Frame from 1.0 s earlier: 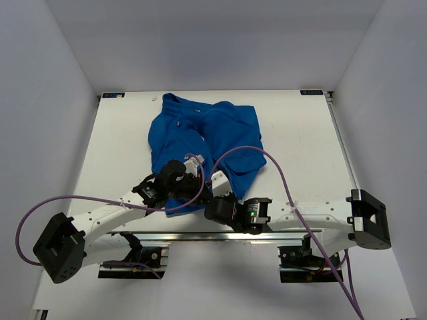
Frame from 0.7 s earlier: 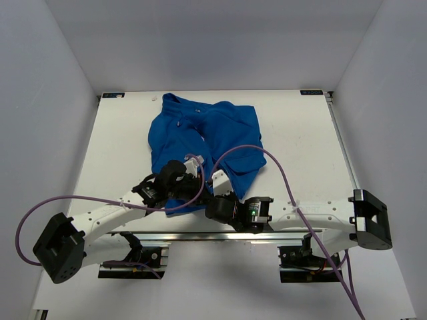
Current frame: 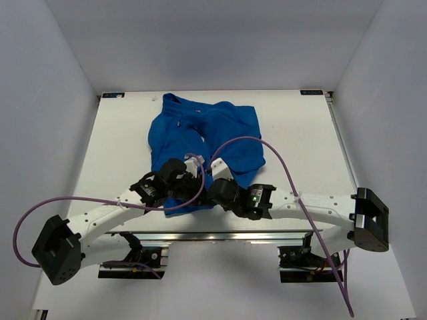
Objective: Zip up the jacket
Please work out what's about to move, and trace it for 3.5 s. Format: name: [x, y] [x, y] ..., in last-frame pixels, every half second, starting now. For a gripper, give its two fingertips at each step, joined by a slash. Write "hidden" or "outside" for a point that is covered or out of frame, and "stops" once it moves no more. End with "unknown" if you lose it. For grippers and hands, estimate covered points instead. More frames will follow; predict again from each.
robot's left gripper: [214, 204]/[214, 204] [210, 205]/[210, 205] [199, 220]/[200, 220] [197, 219]/[198, 219] [195, 212]/[195, 211] [190, 217]/[190, 217] [186, 223]/[186, 223] [176, 190]/[199, 188]
robot's right gripper: [224, 194]/[224, 194] [224, 163]/[224, 163] [219, 120]/[219, 120] [229, 94]/[229, 94] [216, 88]/[216, 88] [211, 88]/[211, 88] [214, 92]/[214, 92] [232, 76]/[252, 68]

